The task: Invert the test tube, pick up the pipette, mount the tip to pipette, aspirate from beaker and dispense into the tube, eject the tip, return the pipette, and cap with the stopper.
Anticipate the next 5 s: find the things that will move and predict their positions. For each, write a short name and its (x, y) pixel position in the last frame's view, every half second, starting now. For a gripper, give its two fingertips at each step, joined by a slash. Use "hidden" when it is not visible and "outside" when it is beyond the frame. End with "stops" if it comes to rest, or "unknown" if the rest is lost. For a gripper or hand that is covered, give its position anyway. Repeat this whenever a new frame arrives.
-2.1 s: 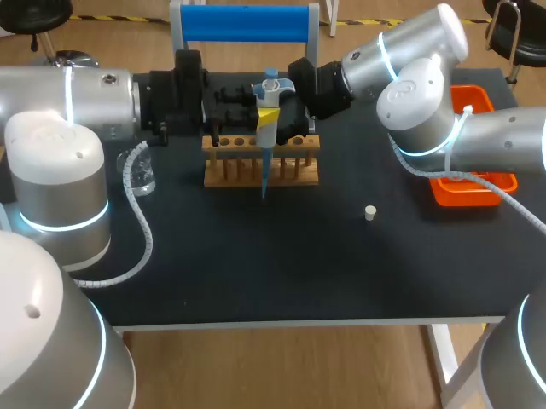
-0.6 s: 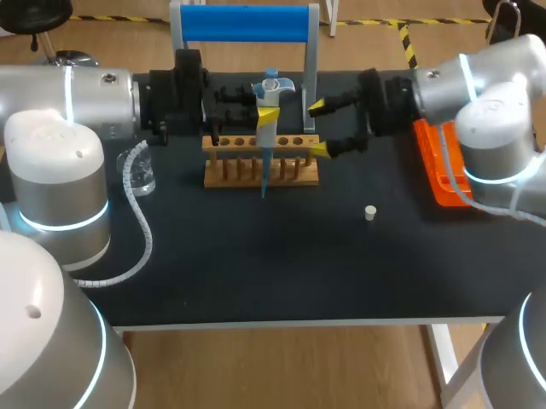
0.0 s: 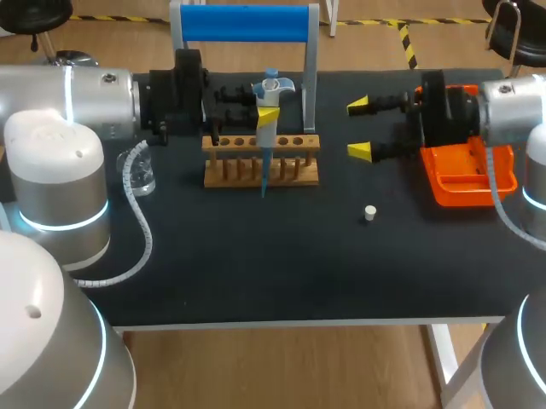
blue and white pipette: (269, 119) (269, 119) (269, 119) (269, 119) (269, 119) (269, 119) (269, 119) (269, 119) (269, 119) (298, 113) (345, 103)
clear pipette tip: (264, 189) (264, 189) (264, 189) (264, 189) (264, 189) (264, 189) (264, 189) (264, 189) (264, 190) (291, 185) (336, 176)
robot's left gripper: (276, 98)/(279, 109) (276, 98)/(279, 109) (276, 98)/(279, 109) (276, 98)/(279, 109) (276, 98)/(279, 109) (276, 98)/(279, 109) (276, 98)/(279, 109) (276, 98)/(279, 109) (276, 98)/(279, 109) (273, 88)/(282, 118) (272, 84)/(283, 123)
robot's right gripper: (344, 148)/(344, 113) (324, 163)/(322, 124) (292, 153)/(290, 115) (274, 141)/(271, 117) (265, 141)/(262, 118) (255, 141)/(252, 119) (250, 137)/(247, 119) (247, 133)/(246, 116) (246, 130)/(245, 120) (259, 128)/(258, 118) (319, 118)/(317, 109)

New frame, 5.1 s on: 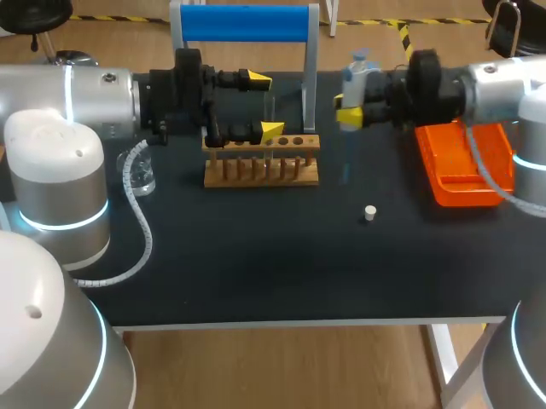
blue and white pipette: (355, 101) (427, 78) (483, 59) (498, 58) (505, 62) stops
clear pipette tip: (346, 174) (411, 152) (460, 130) (468, 130) stops
robot's left gripper: (272, 84)/(283, 123) (272, 84)/(283, 123) (272, 84)/(283, 123) (272, 84)/(283, 123) (272, 84)/(283, 123) (272, 84)/(283, 123) (272, 84)/(283, 123) (272, 84)/(283, 123) (300, 61)/(313, 100) (371, 26)/(389, 60) (439, 12)/(456, 44)
robot's right gripper: (334, 114)/(332, 104) (408, 88)/(405, 79) (462, 71)/(459, 63) (480, 68)/(475, 60) (487, 72)/(482, 64) stops

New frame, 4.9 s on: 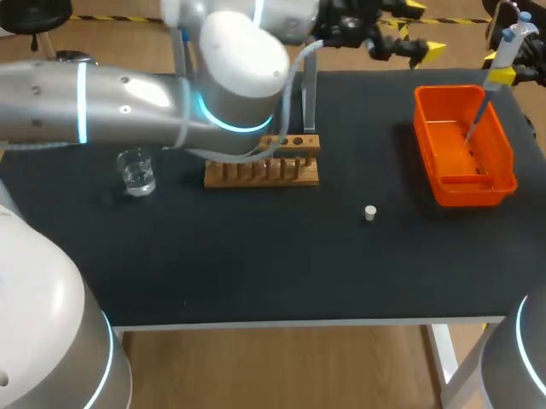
robot's left gripper: (428, 13)/(445, 46) (471, 22)/(479, 35) (477, 29)/(477, 29) (476, 29)/(476, 29) (488, 21)/(488, 21) (498, 19)/(498, 19) (510, 18)/(510, 18) (513, 18)/(513, 18) (515, 18)/(515, 18) (516, 22)/(516, 22) (514, 25)/(514, 25)

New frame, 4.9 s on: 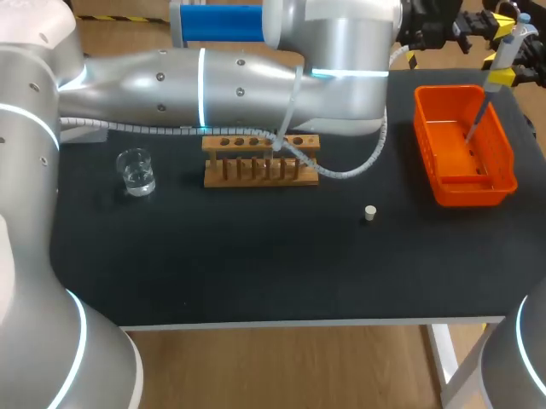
clear pipette tip: (471, 134) (471, 136) (472, 140) (472, 140) (469, 140) (453, 138) (444, 138) stops
robot's left gripper: (514, 24)/(514, 24) (513, 28)/(513, 28) (510, 32)/(510, 32) (509, 33)/(509, 33) (511, 34)/(511, 34) (510, 35)/(510, 35) (508, 9)/(514, 19) outside/(518, 24) outside/(501, 22) (462, 10)/(470, 44) (436, 28)/(440, 60)

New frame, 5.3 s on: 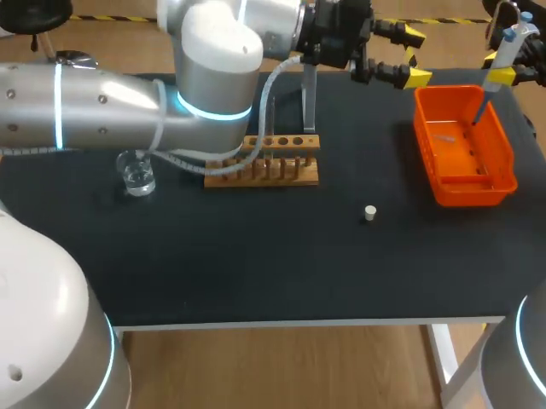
blue and white pipette: (503, 65) (503, 65) (503, 65) (503, 65) (503, 65) (503, 65) (503, 65) (503, 65) (503, 65) (503, 65) (488, 69)
robot's left gripper: (425, 44)/(430, 76) (395, 79)/(406, 112) (362, 92)/(377, 126) (328, 87)/(345, 122) (330, 88)/(347, 123) (330, 88)/(347, 123) (321, 84)/(337, 121) (292, 87)/(306, 123) (286, 91)/(298, 126) stops

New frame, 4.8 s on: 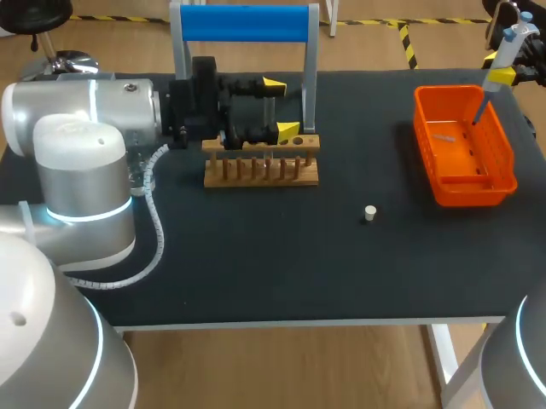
blue and white pipette: (503, 65) (465, 74) (427, 84) (388, 94) (367, 100) (363, 101) (353, 105) (337, 112) (323, 115) (312, 116) (301, 118)
robot's right gripper: (486, 74)/(481, 66) (476, 78)/(470, 70) (421, 96)/(416, 87) (369, 109)/(364, 100) (343, 117)/(338, 108) (343, 117)/(338, 108) (343, 117)/(338, 108) (320, 126)/(315, 117) (301, 135)/(296, 126) (286, 139)/(281, 129) (279, 134)/(275, 124)

